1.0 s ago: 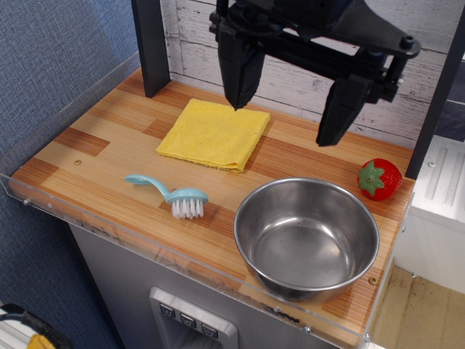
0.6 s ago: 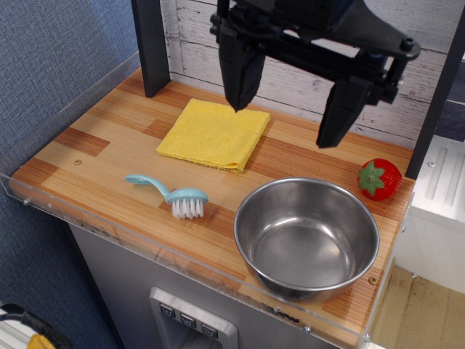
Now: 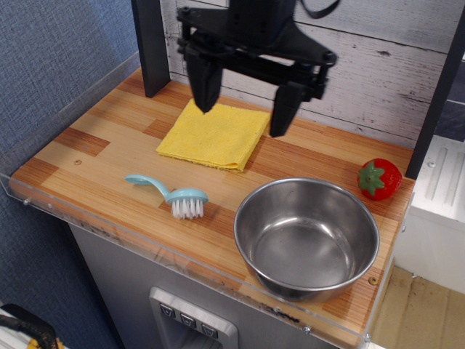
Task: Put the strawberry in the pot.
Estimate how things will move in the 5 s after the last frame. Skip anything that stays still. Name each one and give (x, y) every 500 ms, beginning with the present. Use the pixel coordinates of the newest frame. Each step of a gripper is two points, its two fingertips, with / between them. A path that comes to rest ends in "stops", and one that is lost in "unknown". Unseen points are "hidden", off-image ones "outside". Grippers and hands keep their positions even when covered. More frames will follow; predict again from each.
red toy strawberry: (379, 179) (379, 179) (379, 179) (379, 179) (379, 179) (377, 178) (364, 176) (357, 174) (360, 174) (361, 166) (359, 156)
black robot gripper: (205, 113)/(276, 136) (241, 142)/(306, 161) (286, 146)/(347, 166) (330, 145)/(386, 167) (356, 156)/(412, 177) (364, 170)/(422, 191) (332, 182)/(387, 203) (328, 191)/(364, 206) (336, 195)/(363, 207) (315, 183)/(367, 204) (315, 176)/(367, 193)

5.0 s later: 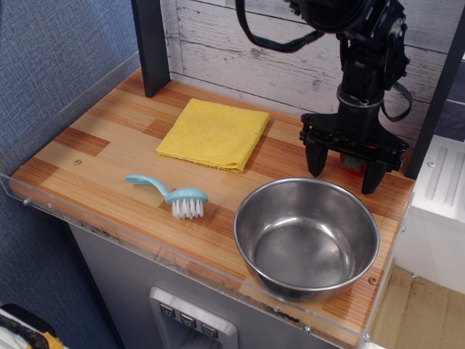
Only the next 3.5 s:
red toy strawberry: (359, 156) (358, 154) (359, 153) (358, 146) (355, 135) (342, 150) (270, 252) (278, 241)
black robot gripper: (315, 176)/(367, 193) (323, 174)/(373, 189) (327, 169)/(377, 184) (325, 163)/(378, 178) (319, 155)/(376, 172) (303, 172)/(367, 194) (236, 268)/(295, 292) (240, 235)/(306, 256)

